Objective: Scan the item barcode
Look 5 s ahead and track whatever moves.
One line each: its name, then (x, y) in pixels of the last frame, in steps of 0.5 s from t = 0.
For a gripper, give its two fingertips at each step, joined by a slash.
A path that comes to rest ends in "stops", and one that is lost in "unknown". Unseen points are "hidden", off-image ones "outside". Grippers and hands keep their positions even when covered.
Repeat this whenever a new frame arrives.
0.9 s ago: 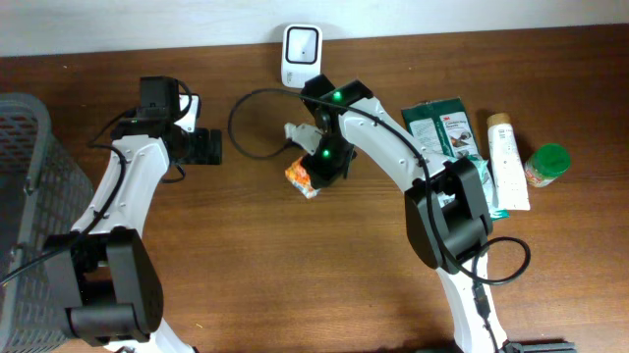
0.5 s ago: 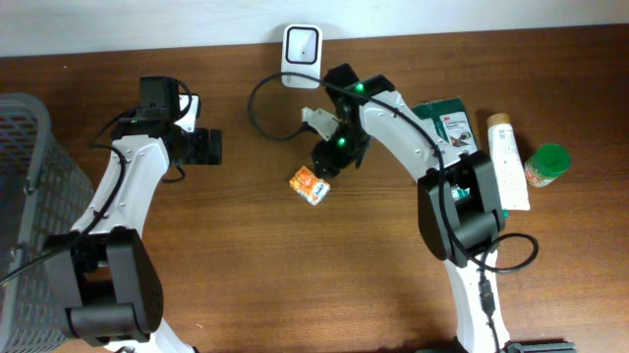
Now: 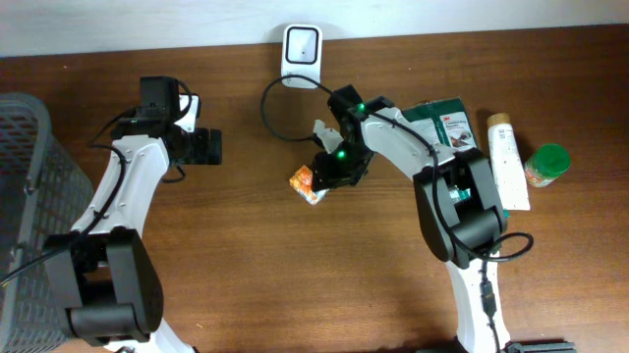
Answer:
small orange and white packet: (310, 185) (316, 164) (326, 153) (336, 142) (313, 10) hidden (309, 54) (465, 157) hidden hidden (468, 150)
robot's right gripper: (315, 191)/(327, 188) (327, 172)/(328, 172) (362, 138)/(362, 138) (350, 154)/(350, 154) (316, 12)/(316, 12) (312, 43)/(312, 43) (325, 74)/(325, 74) (464, 162)/(472, 164) (425, 156)/(463, 163) (412, 152)/(457, 154) (449, 172)/(507, 156)

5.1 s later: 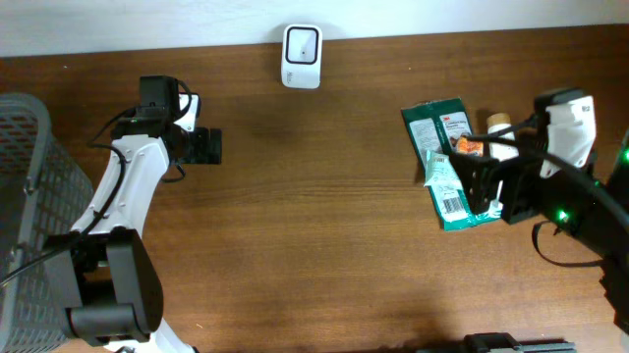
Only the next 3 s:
robot's left gripper: (174, 143)/(219, 144) (174, 143)/(219, 144) (174, 142)/(219, 144) (174, 142)/(219, 144) (136, 103)/(197, 106) (148, 214)/(206, 215) (156, 222)/(212, 225)
robot's right gripper: (452, 158)/(513, 140) (426, 197)/(482, 170) (411, 225)/(459, 204) stops

